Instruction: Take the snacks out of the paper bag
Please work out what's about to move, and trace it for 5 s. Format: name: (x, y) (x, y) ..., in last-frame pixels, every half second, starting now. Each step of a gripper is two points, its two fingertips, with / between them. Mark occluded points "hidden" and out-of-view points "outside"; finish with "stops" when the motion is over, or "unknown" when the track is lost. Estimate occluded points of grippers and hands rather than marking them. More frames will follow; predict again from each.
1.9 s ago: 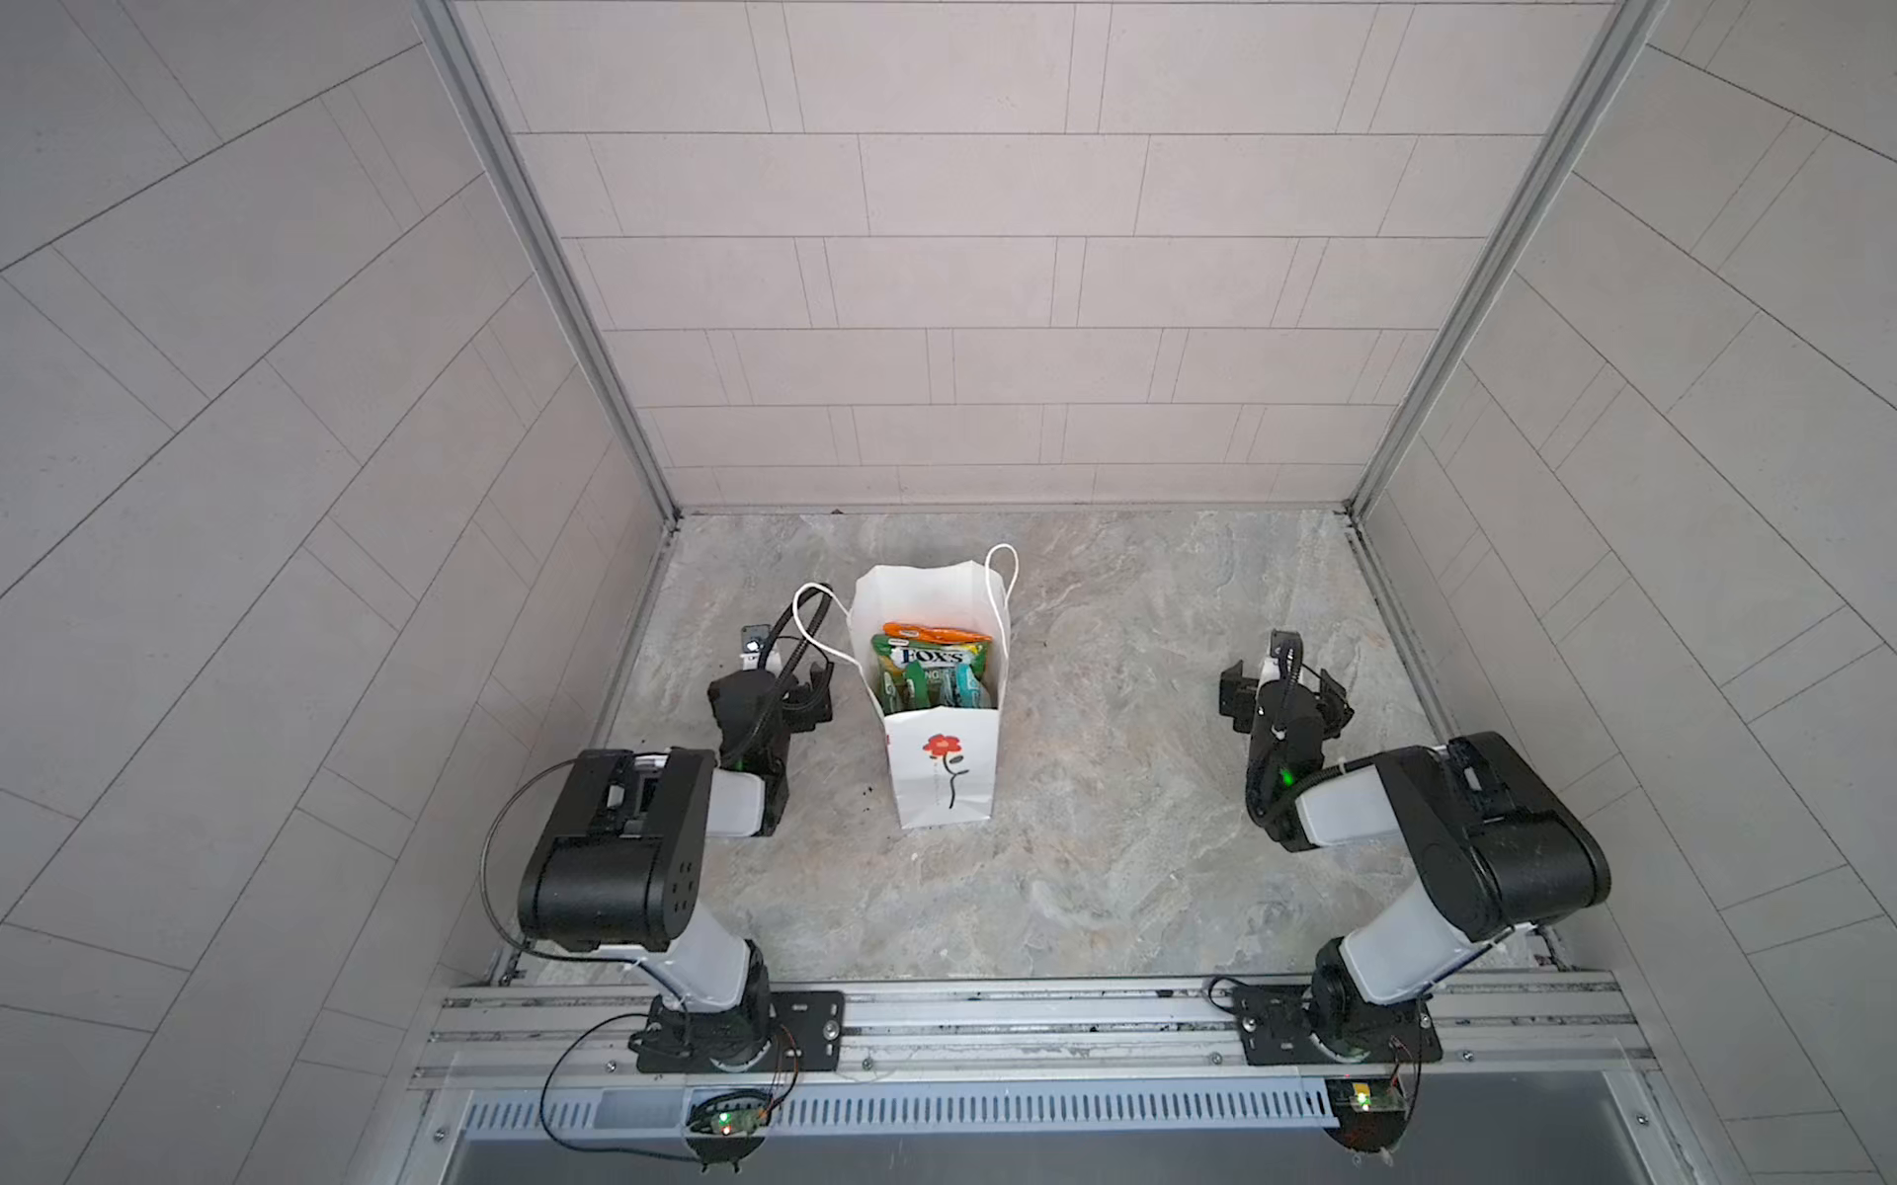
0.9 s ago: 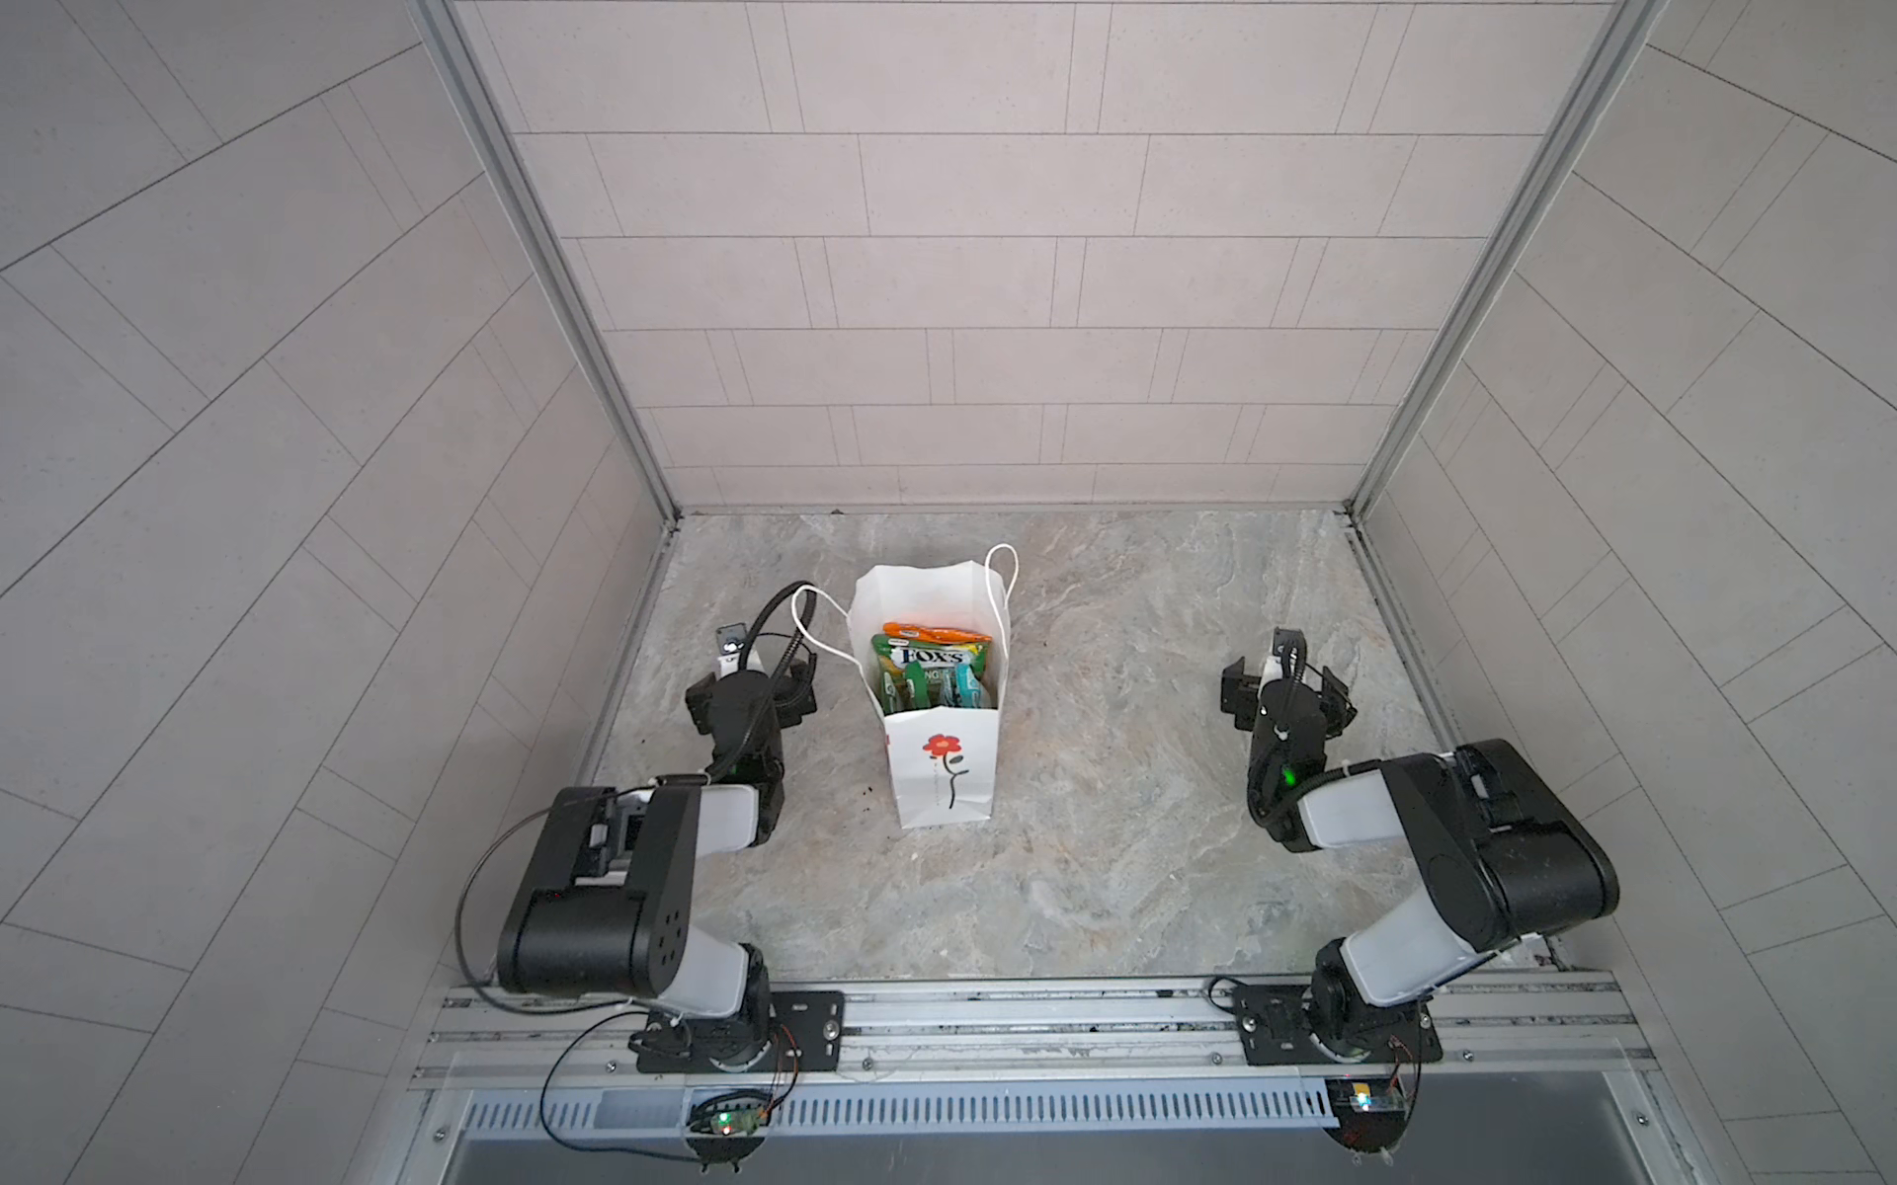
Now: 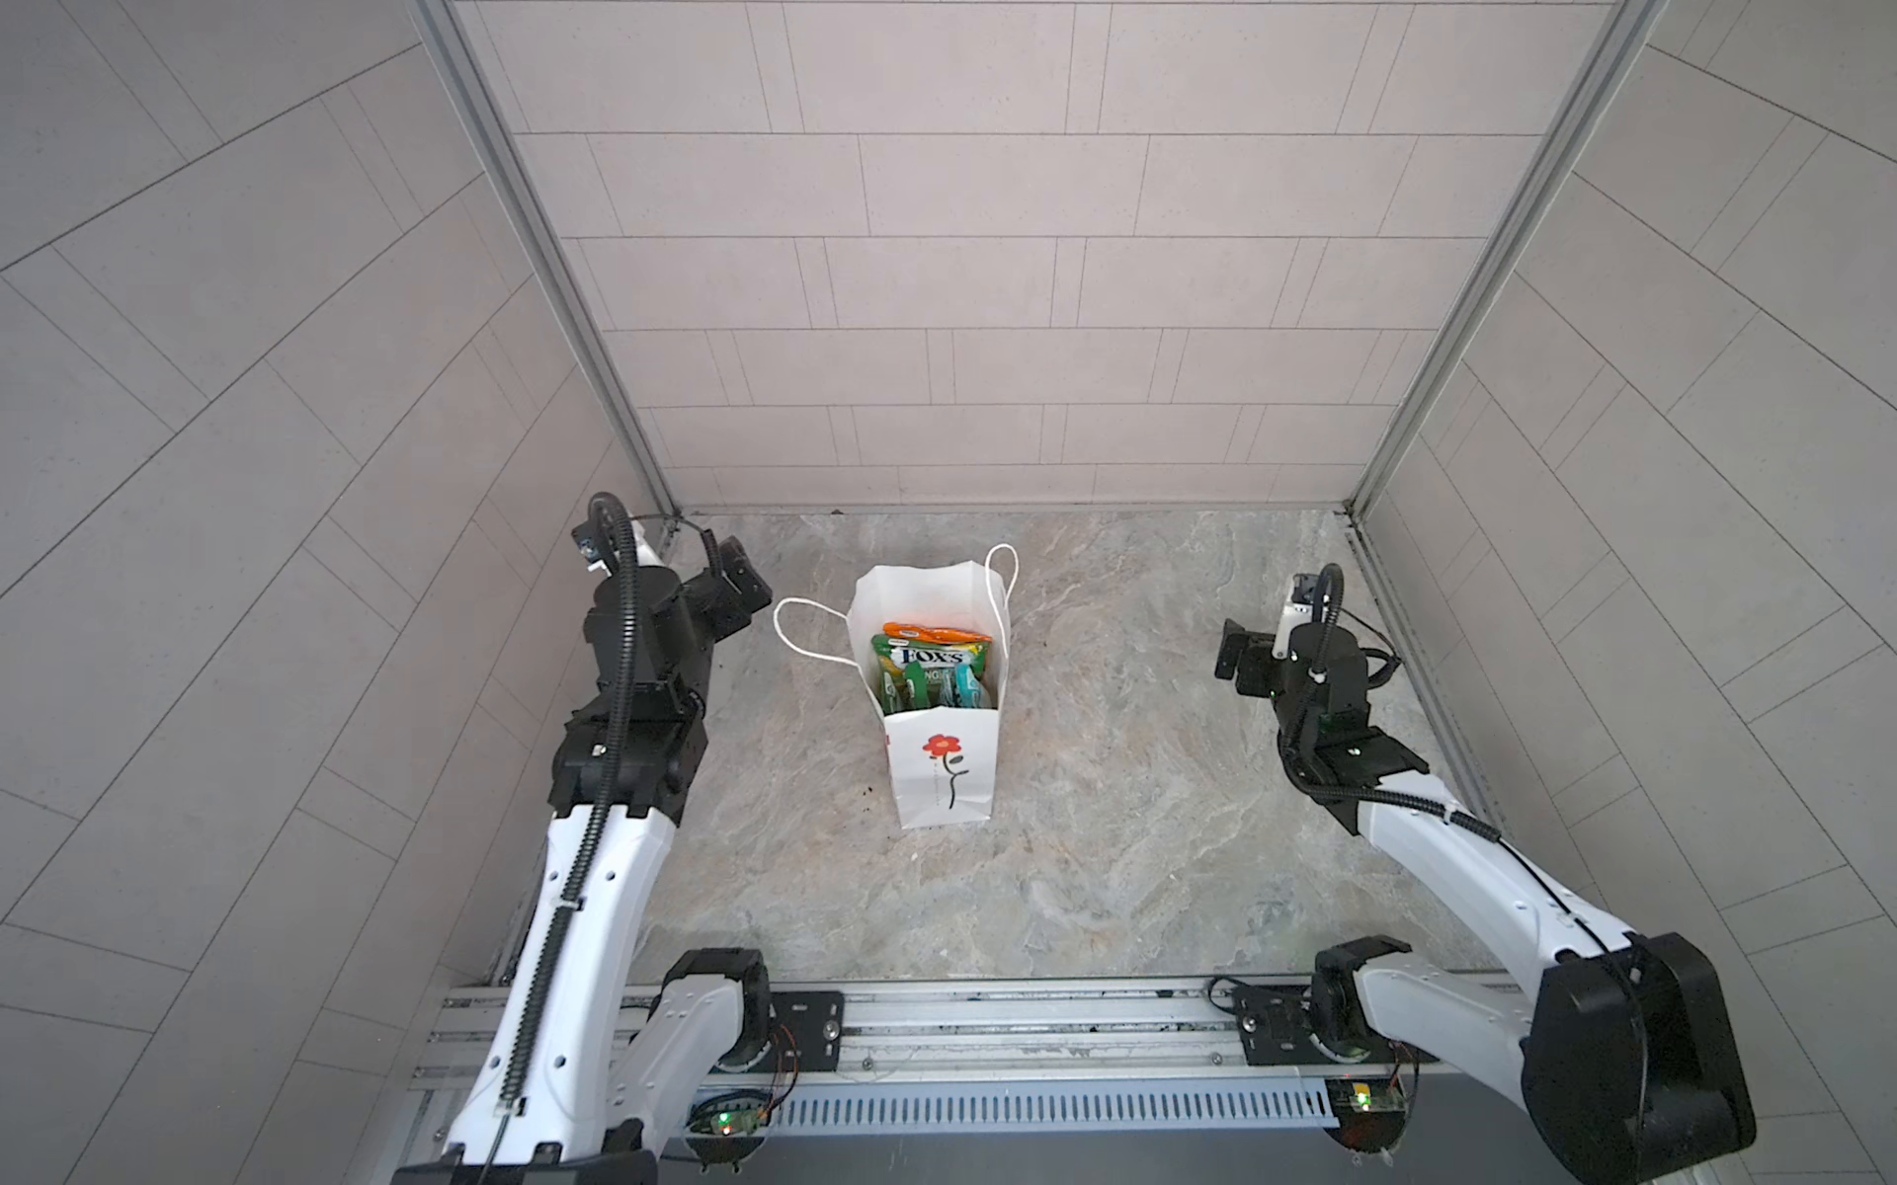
white paper bag with red flower: (937, 696) (937, 696) (937, 696) (937, 696) (939, 691) (950, 663) (945, 631) (945, 646) (965, 670) (996, 699) (995, 699)
green and yellow Fox's candy packet: (931, 670) (931, 670) (931, 670) (931, 670) (934, 665) (953, 641) (943, 610) (947, 623) (966, 643) (993, 667) (993, 667)
orange Fox's candy packet: (934, 649) (934, 649) (934, 649) (934, 649) (939, 645) (963, 624) (963, 595) (970, 606) (989, 634) (1014, 667) (1015, 665)
left gripper: (705, 533)/(753, 575) (765, 560)/(812, 560) (786, 585)/(813, 591) (802, 590)/(808, 595) (821, 567)/(827, 574) (880, 515)/(886, 524) (952, 489)/(957, 501) (971, 529)/(974, 541) (998, 567)/(1001, 578) (1029, 601)/(1031, 613) (1029, 595)/(1031, 607)
right gripper: (1227, 622)/(1224, 670) (1177, 643)/(1189, 693) (1171, 650)/(1184, 700) (1153, 660)/(1173, 710) (1100, 690)/(1128, 736) (1011, 732)/(1046, 773) (943, 732)/(978, 770) (949, 738)/(982, 774) (1018, 728)/(1051, 774) (1132, 705)/(1159, 764) (1088, 724)/(1122, 773)

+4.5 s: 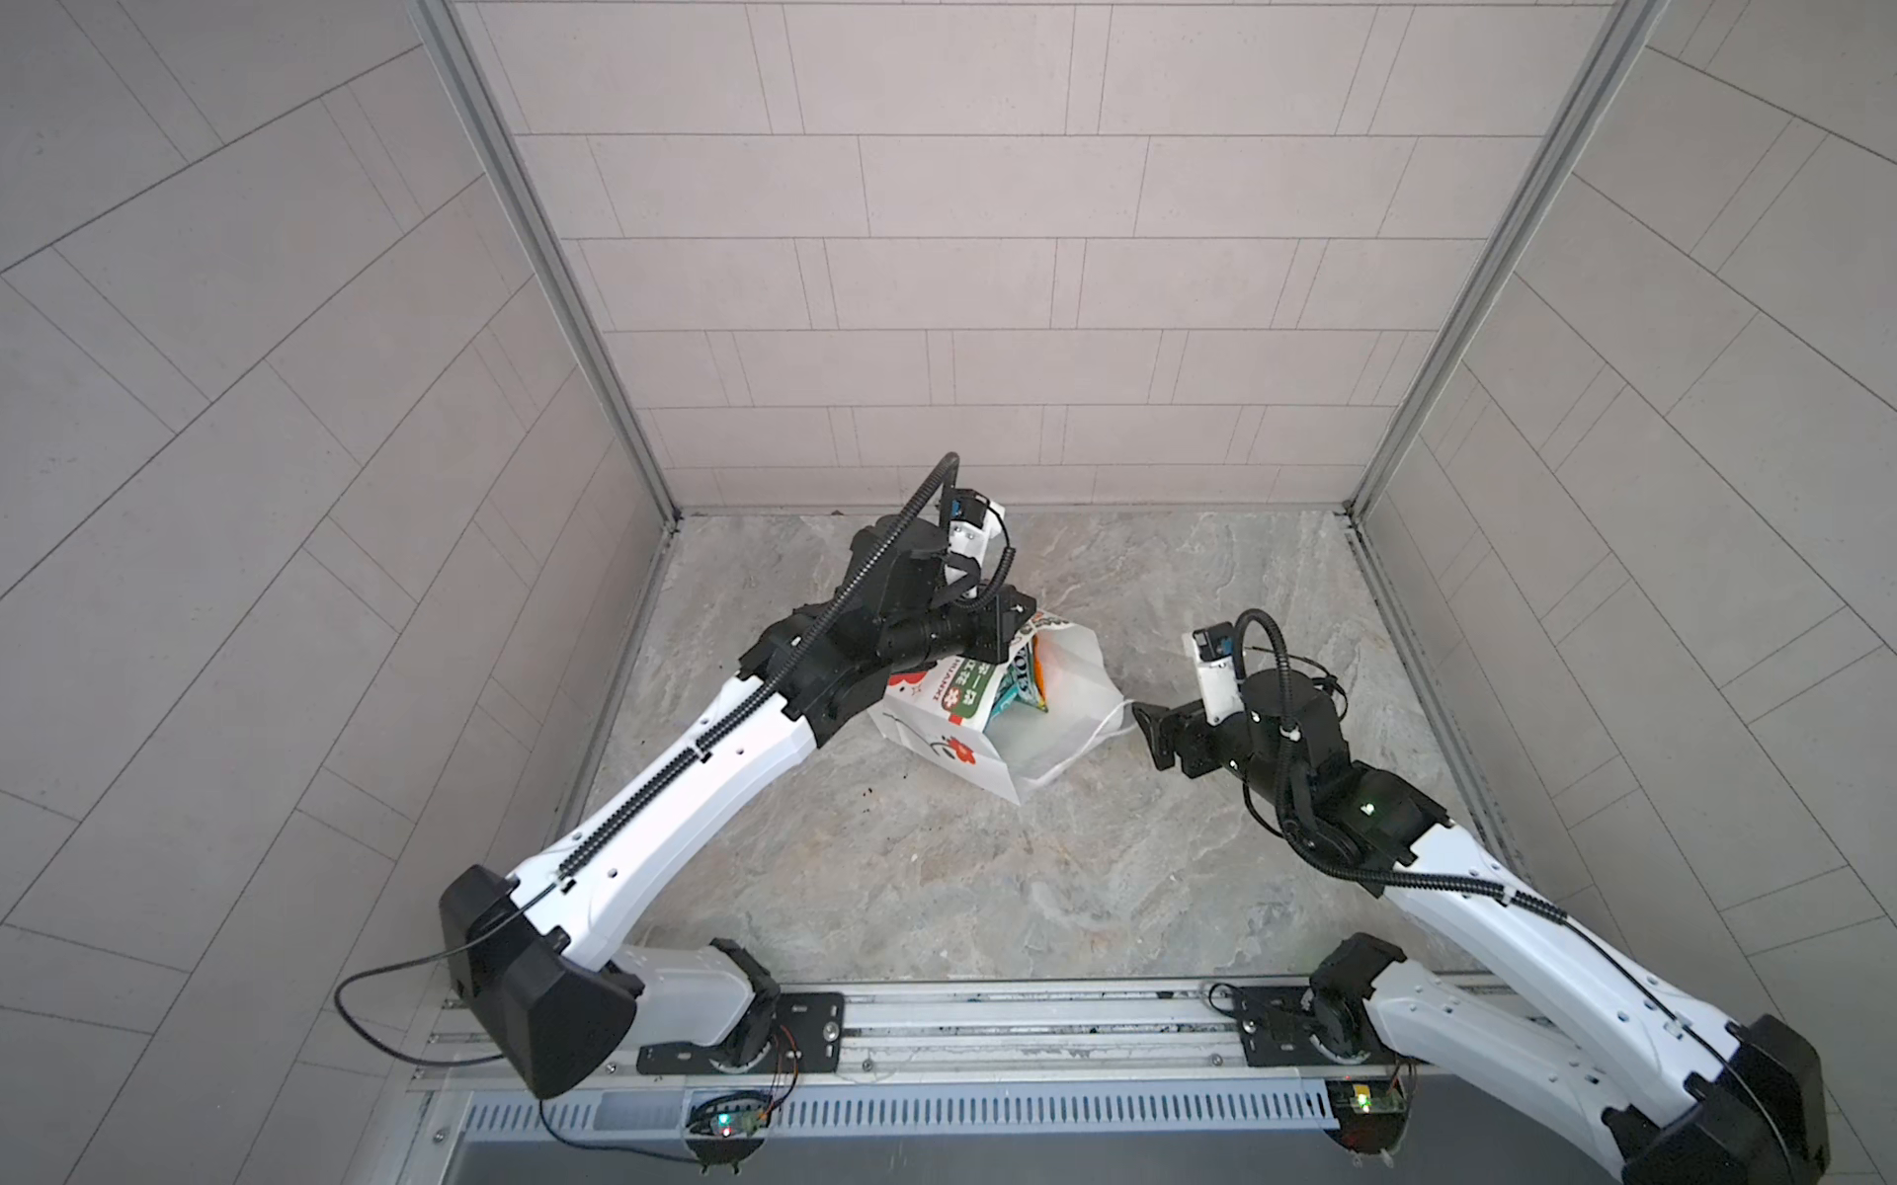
right gripper: (1132, 705)/(1159, 764) (1088, 724)/(1122, 773) (1043, 742)/(1085, 782) (1023, 731)/(1063, 770) (1018, 700)/(1052, 746) (1013, 674)/(1042, 725) (1007, 670)/(1036, 720) (1004, 671)/(1027, 715) (1018, 678)/(1026, 693) (1047, 681)/(1055, 697) (1051, 694)/(1068, 728)

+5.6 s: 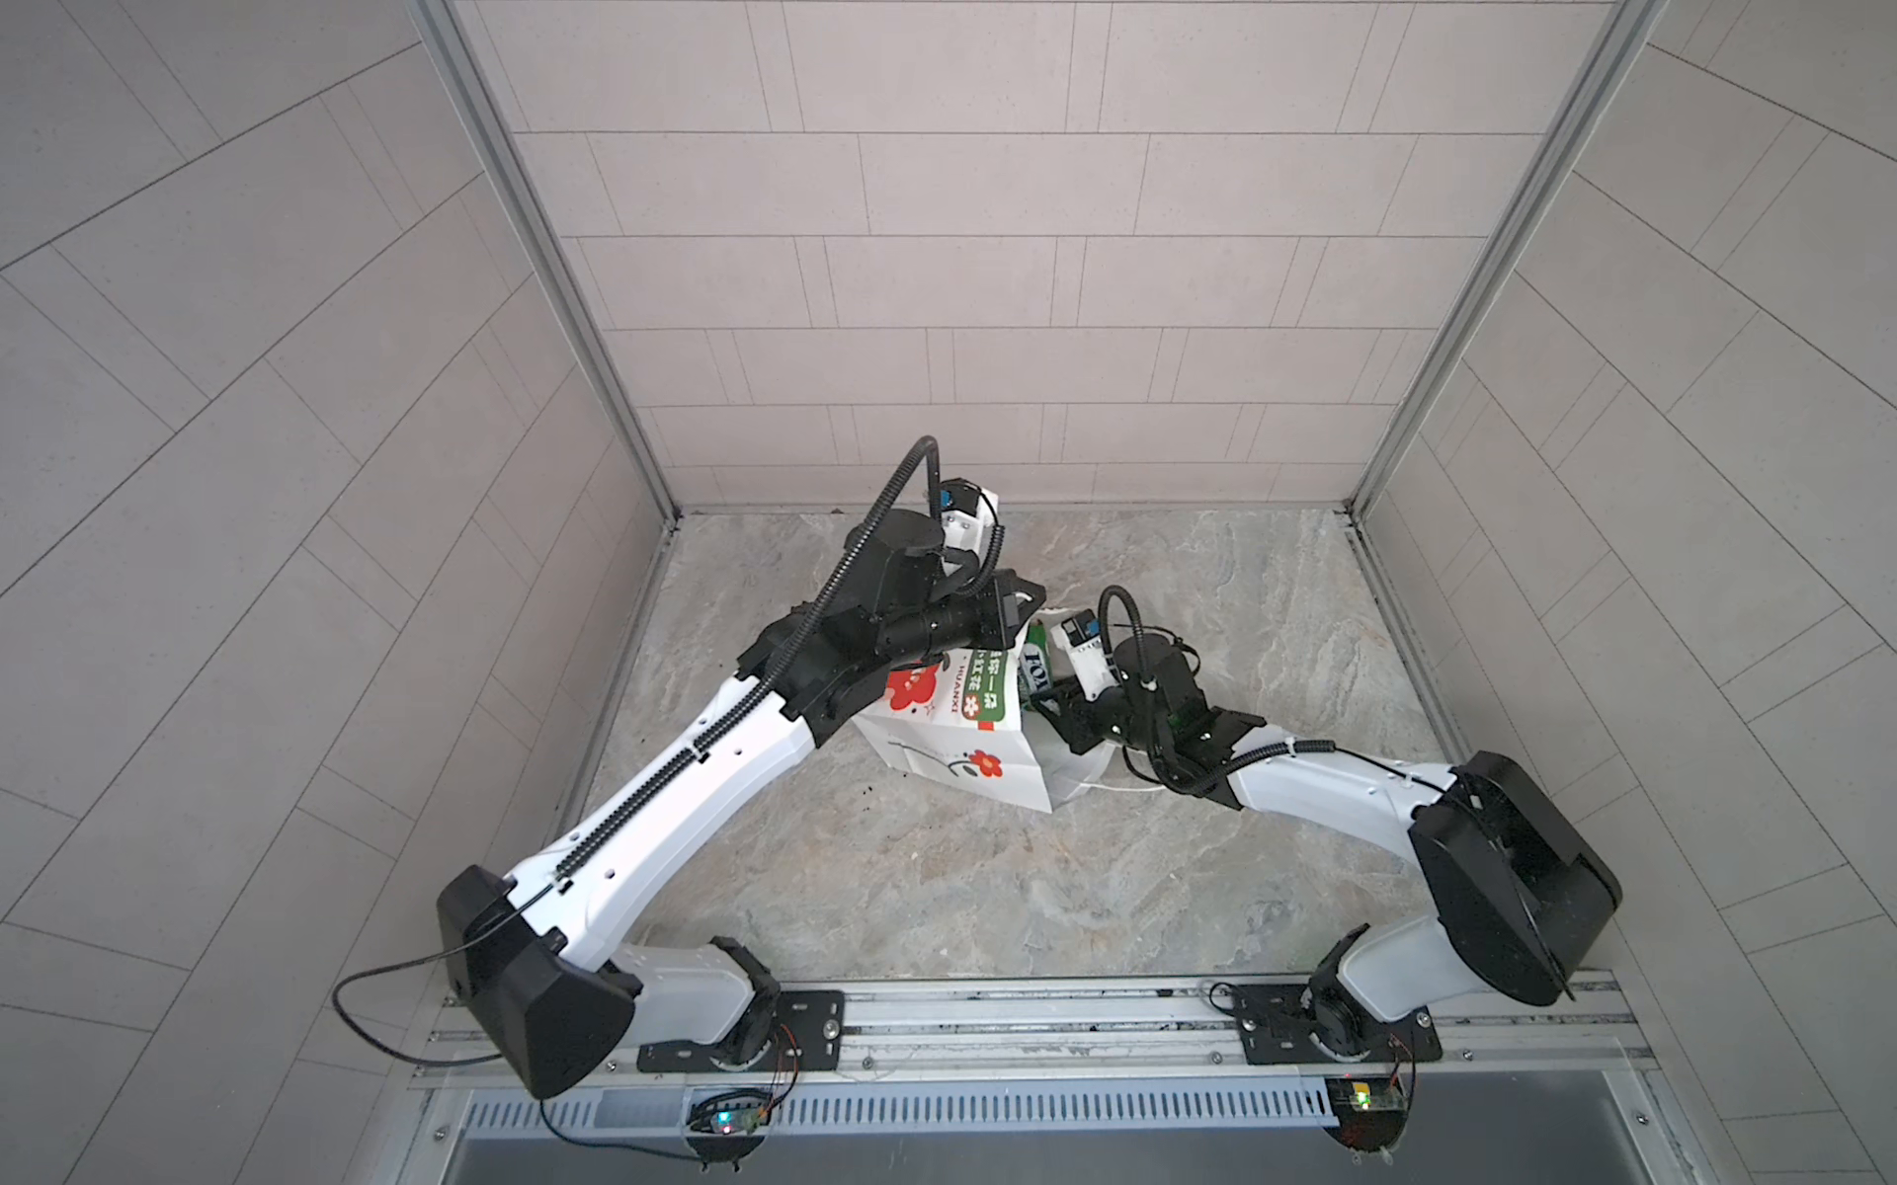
green and yellow Fox's candy packet: (1014, 670) (1008, 670) (1040, 667) (1070, 681) (1114, 646) (1166, 629) (1174, 604) (1123, 584) (1120, 610) stops
left gripper: (1040, 590)/(1043, 601) (1040, 592)/(1043, 604) (1017, 592)/(1020, 604) (993, 598)/(996, 610) (993, 598)/(996, 610) (1000, 600)/(1003, 612) (1002, 604)/(1005, 616) (990, 619)/(993, 631) stops
right gripper: (1031, 699)/(1058, 738) (1026, 690)/(1034, 702) (1052, 690)/(1058, 699) (1088, 705)/(1091, 714) (1129, 670)/(1132, 678) (1168, 636)/(1171, 645) (1168, 604)/(1171, 613) (1118, 581)/(1120, 590) (1132, 604)/(1135, 613) (1145, 605)/(1149, 620) (1154, 604)/(1165, 634)

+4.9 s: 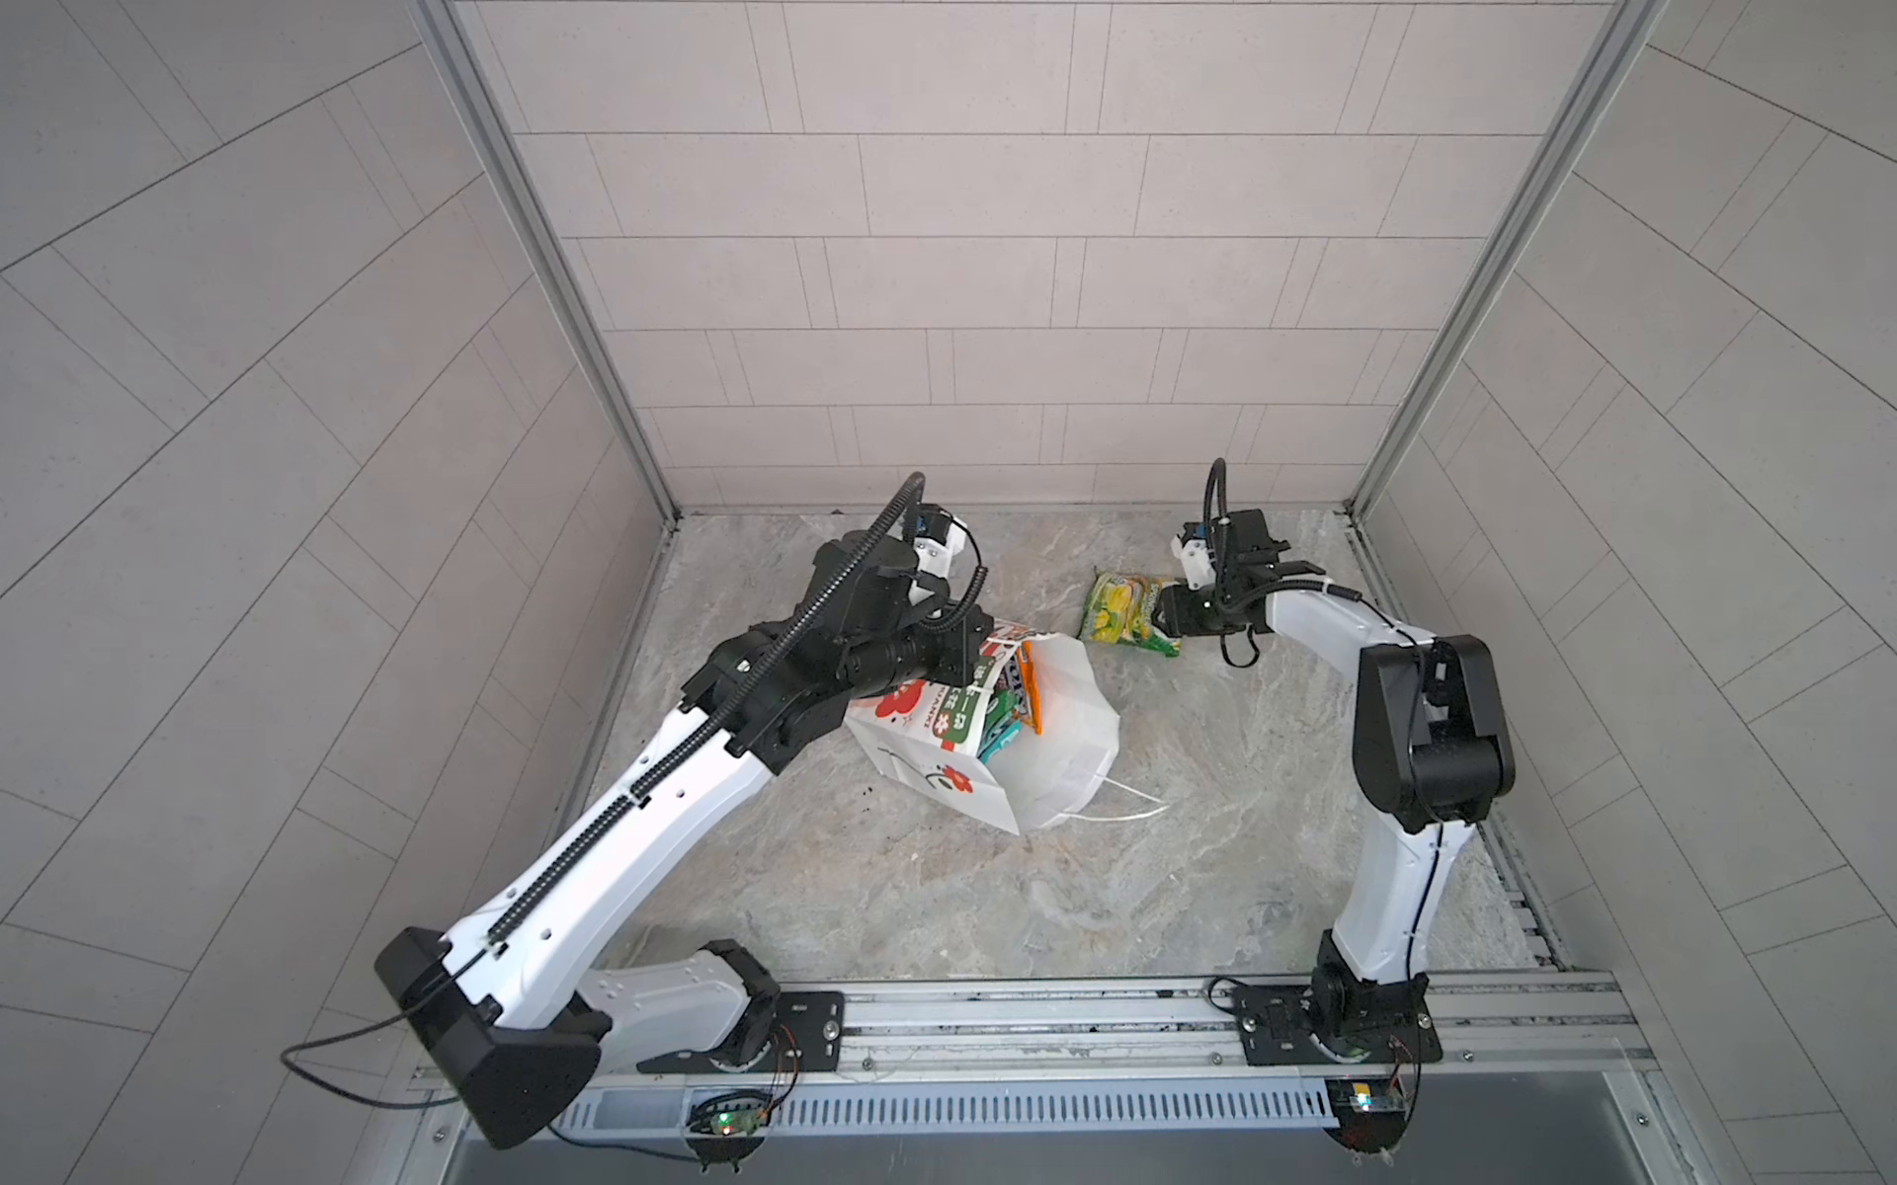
right gripper: (1153, 601)/(1159, 628) (1158, 612)/(1182, 652) (1110, 662)/(1112, 703) (1065, 715)/(1050, 755) (1046, 738)/(1042, 777) (1028, 717)/(1037, 753) (1016, 694)/(1032, 738) (1006, 685)/(1023, 732) (999, 679)/(1017, 726) (1002, 687)/(1008, 704) (1024, 690)/(1030, 702)

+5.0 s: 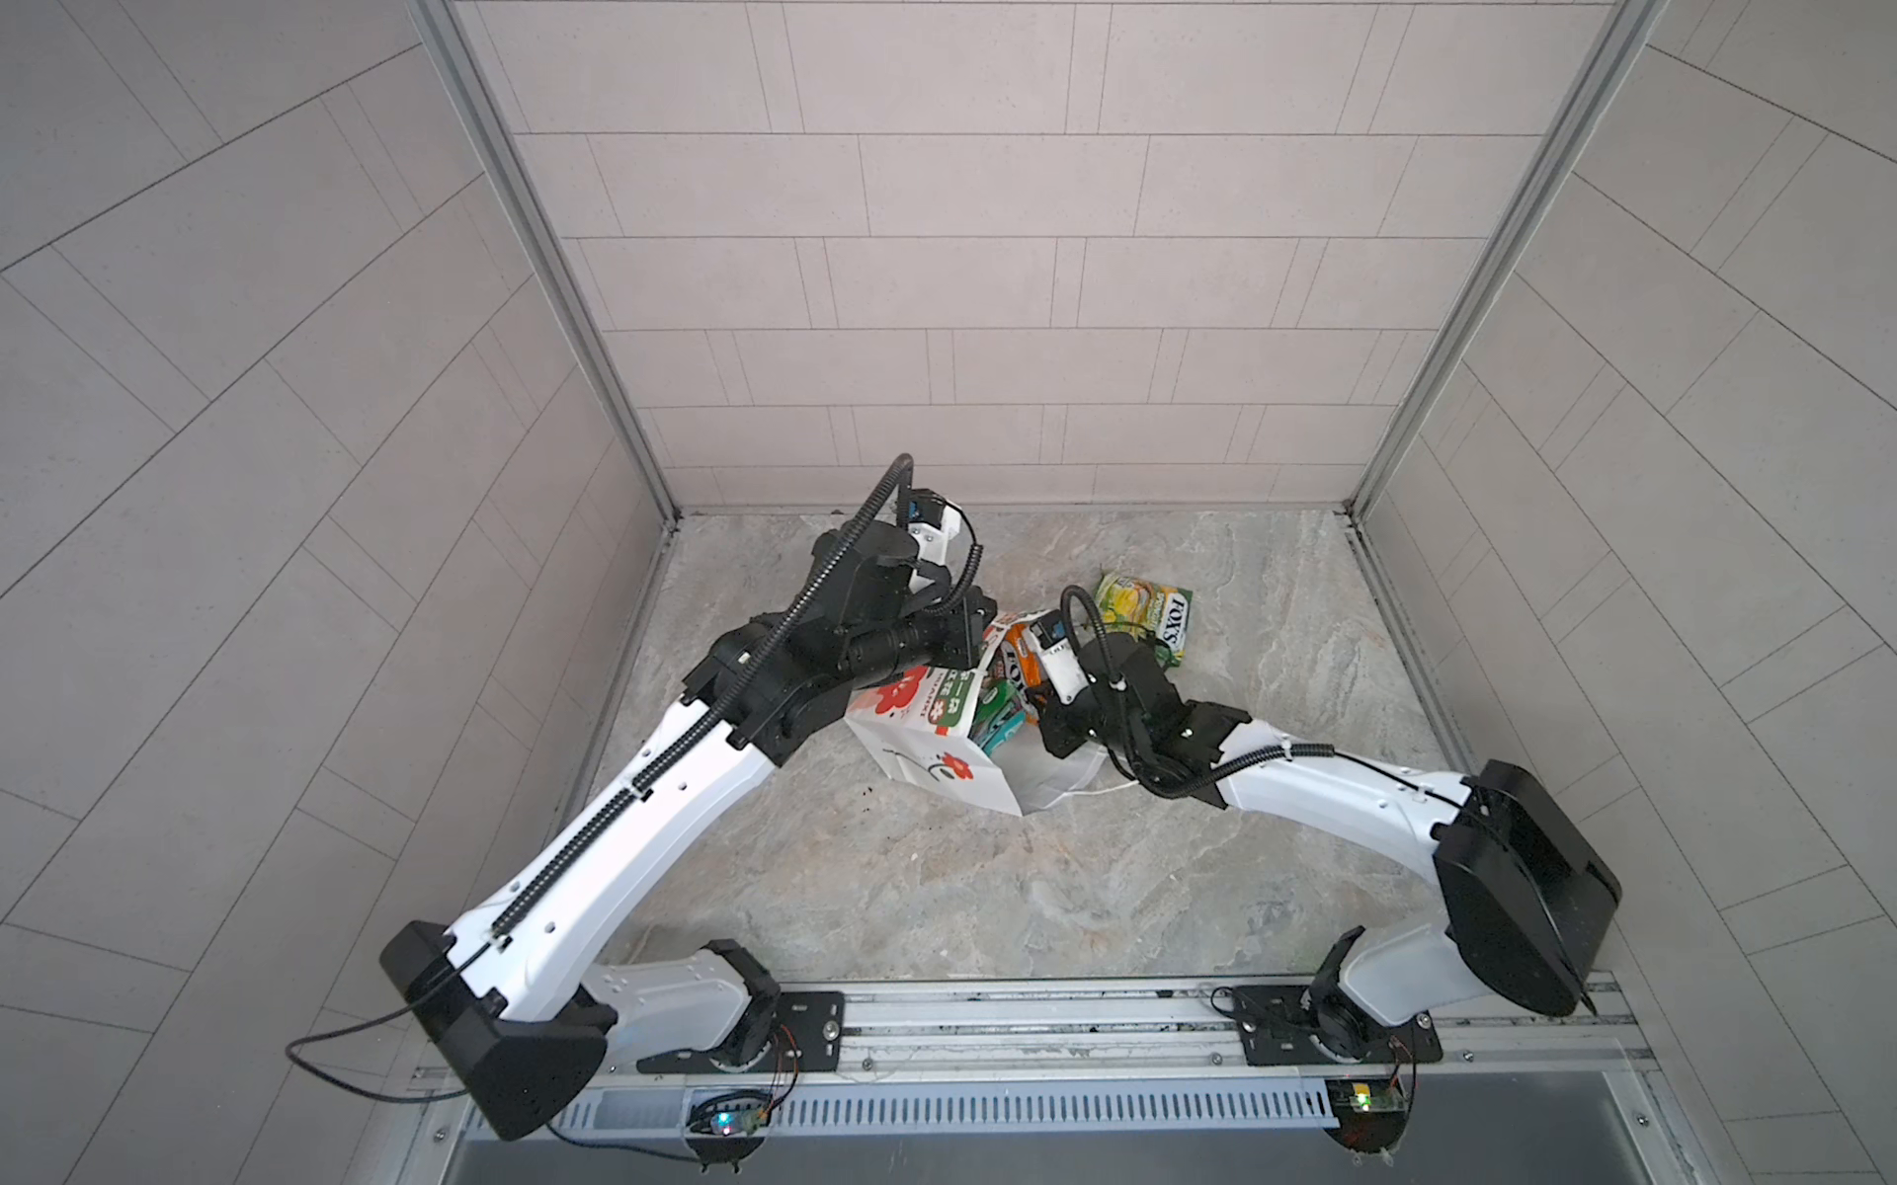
white paper bag with red flower: (981, 714) (989, 711) (1006, 714) (1018, 716) stops
orange Fox's candy packet: (1017, 664) (1038, 671) (1051, 669) (1069, 643) (1089, 615) (1149, 561) (1250, 524) (1272, 578) (1255, 595) (1238, 612) (1227, 628)
right gripper: (1026, 690)/(1031, 702) (1049, 690)/(1052, 702) (1057, 683)/(1060, 694) (1067, 647)/(1070, 657) (1086, 600)/(1089, 609) (1140, 543)/(1143, 552) (1230, 506)/(1233, 515) (1263, 551)/(1266, 563) (1248, 569)/(1251, 581) (1233, 587)/(1236, 599) (1228, 605)/(1230, 617)

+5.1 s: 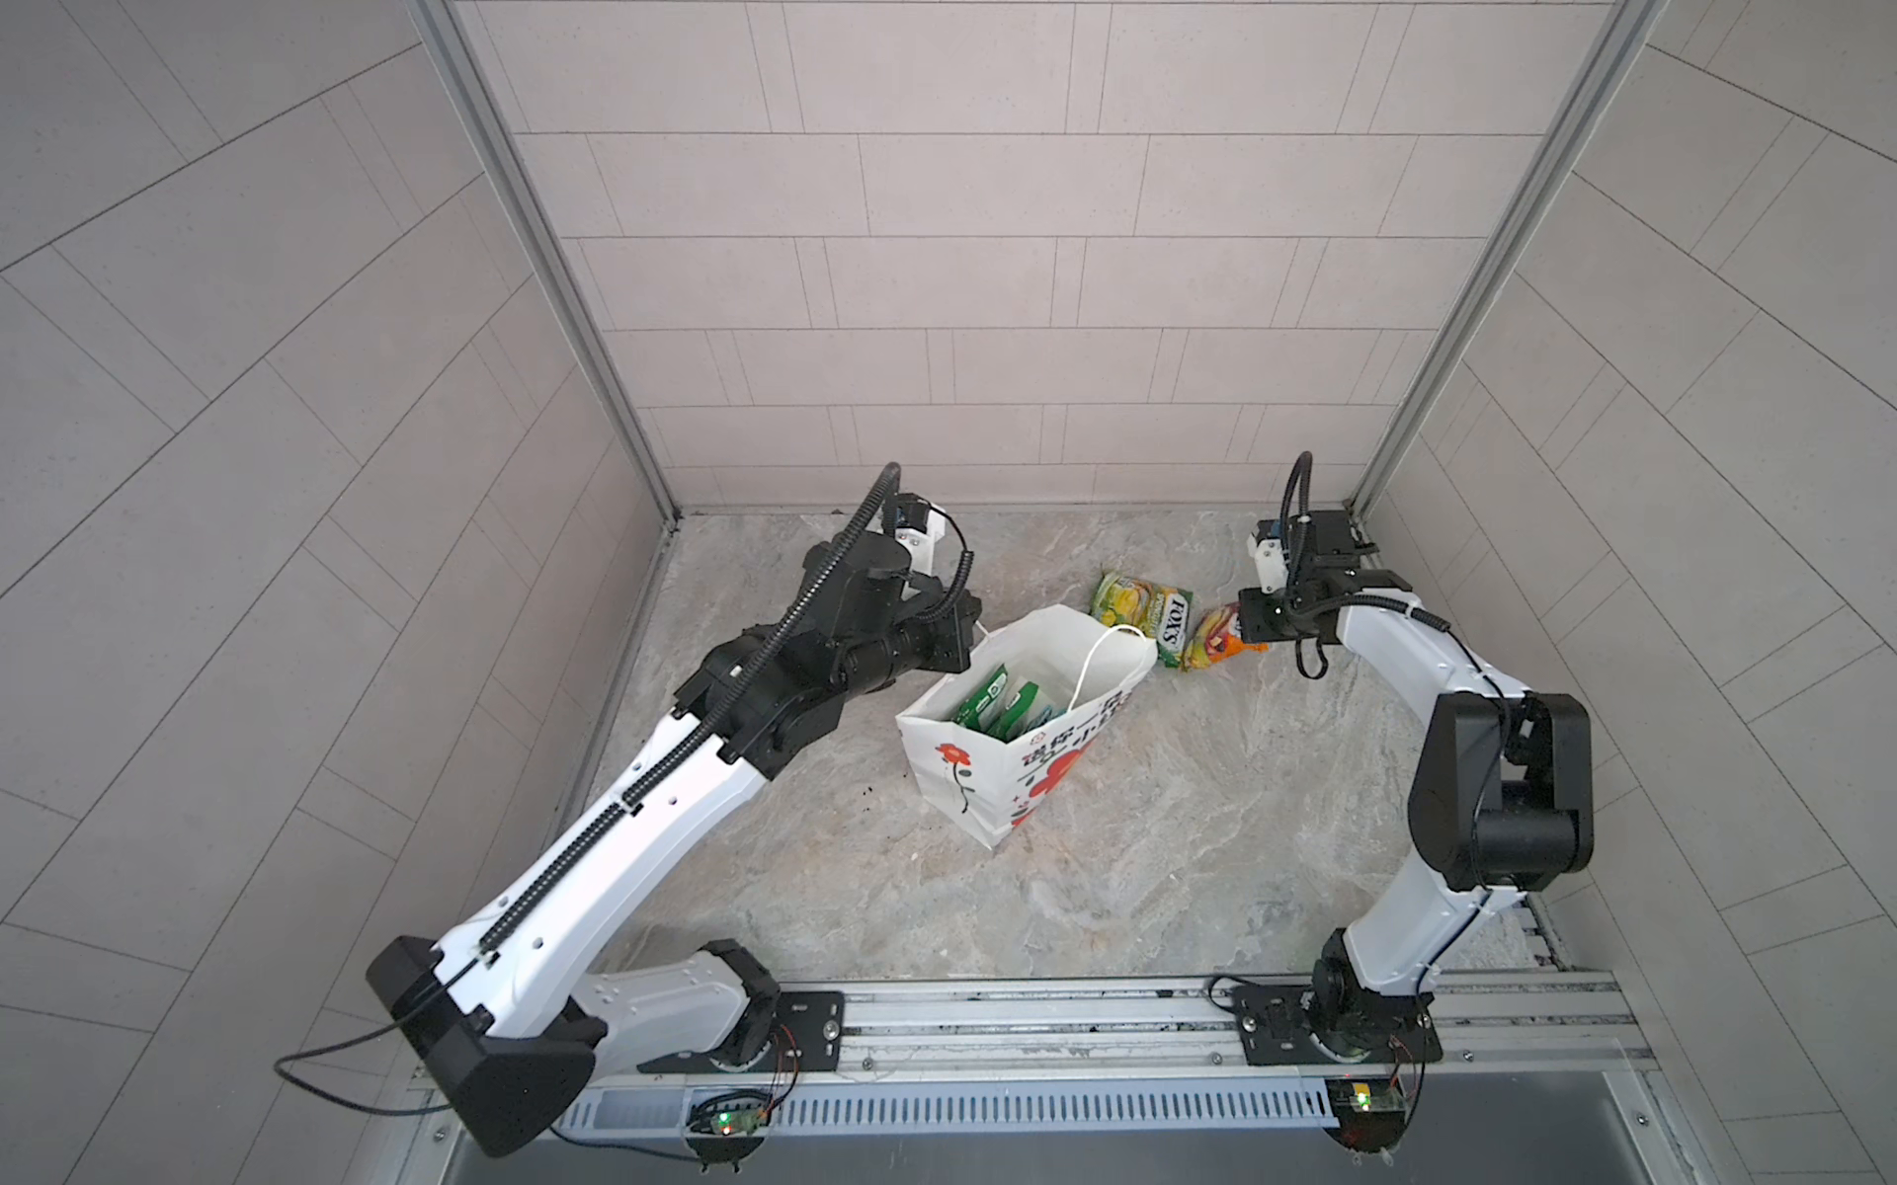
white paper bag with red flower: (1023, 720) (1023, 720) (1023, 720) (1020, 719) (1011, 713) (1010, 690) (1009, 664) (1010, 652) (1006, 674) (1003, 690) (1000, 690)
left gripper: (975, 601)/(978, 613) (975, 601)/(978, 613) (975, 601)/(978, 613) (970, 608)/(973, 619) (946, 628)/(952, 636) (935, 597)/(944, 603) (950, 574)/(959, 580) (972, 583)/(981, 588) (987, 625)/(996, 631) (990, 638)/(999, 644) (983, 654)/(991, 660)
right gripper: (1236, 610)/(1239, 622) (1245, 619)/(1248, 631) (1254, 610)/(1260, 643) (1260, 600)/(1268, 638) (1232, 610)/(1250, 648) (1204, 618)/(1234, 666) (1189, 609)/(1222, 660) (1150, 610)/(1192, 668) (1061, 683)/(1119, 735) (1036, 720)/(1089, 768) (1047, 715)/(1086, 762)

